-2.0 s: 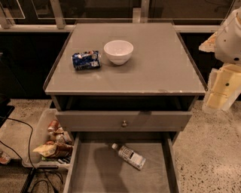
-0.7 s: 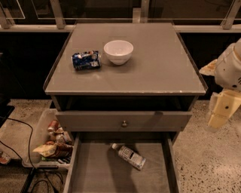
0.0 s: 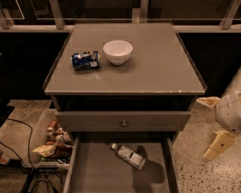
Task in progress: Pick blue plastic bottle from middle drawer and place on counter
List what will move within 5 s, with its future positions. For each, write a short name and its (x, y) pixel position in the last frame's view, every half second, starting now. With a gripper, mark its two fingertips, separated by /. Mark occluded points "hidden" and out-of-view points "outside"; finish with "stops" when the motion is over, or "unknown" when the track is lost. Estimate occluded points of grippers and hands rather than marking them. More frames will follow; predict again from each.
robot gripper: (197, 100)/(204, 159) (194, 99)/(198, 158) (190, 99)/(192, 157) (179, 109)/(173, 162) (171, 117)/(161, 165) (163, 123)/(153, 167) (153, 128)/(144, 170) (146, 136)/(134, 172) (143, 139)/(130, 173) (140, 140)/(128, 174) (138, 141)/(126, 175)

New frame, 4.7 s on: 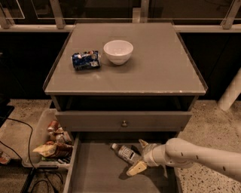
clear plastic bottle: (130, 157) (130, 157) (130, 157) (130, 157) (130, 157) (129, 157) (128, 157) (133, 153) (141, 147) (149, 141) (153, 137)
robot gripper: (139, 140)/(127, 174) (137, 141)/(125, 175) (136, 143)/(124, 174) (134, 146)/(122, 173) (133, 147)/(123, 170) (132, 148)/(124, 167) (131, 150)/(125, 163) (136, 146)/(130, 160) (144, 139)/(140, 155) (151, 134)/(148, 150) (155, 129)/(152, 147)

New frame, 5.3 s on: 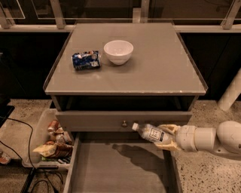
clear plastic bottle: (155, 135) (165, 130) (178, 117) (181, 104) (184, 91) (181, 77) (165, 63) (155, 57) (152, 61) (149, 65) (149, 66)
robot gripper: (158, 127)/(155, 145) (168, 121)/(165, 141) (180, 108)/(178, 129) (183, 94)/(181, 117) (186, 80)/(184, 105) (182, 66)/(182, 91) (167, 51)/(169, 75) (156, 47)/(158, 69) (153, 50)/(156, 72) (151, 54)/(153, 75) (151, 56)/(153, 76)

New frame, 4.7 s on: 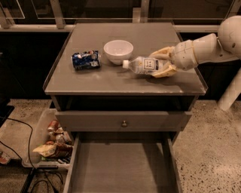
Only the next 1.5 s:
robot gripper: (150, 55)/(152, 75) (151, 56)/(154, 76) (151, 57)/(154, 77) (154, 47)/(160, 87)

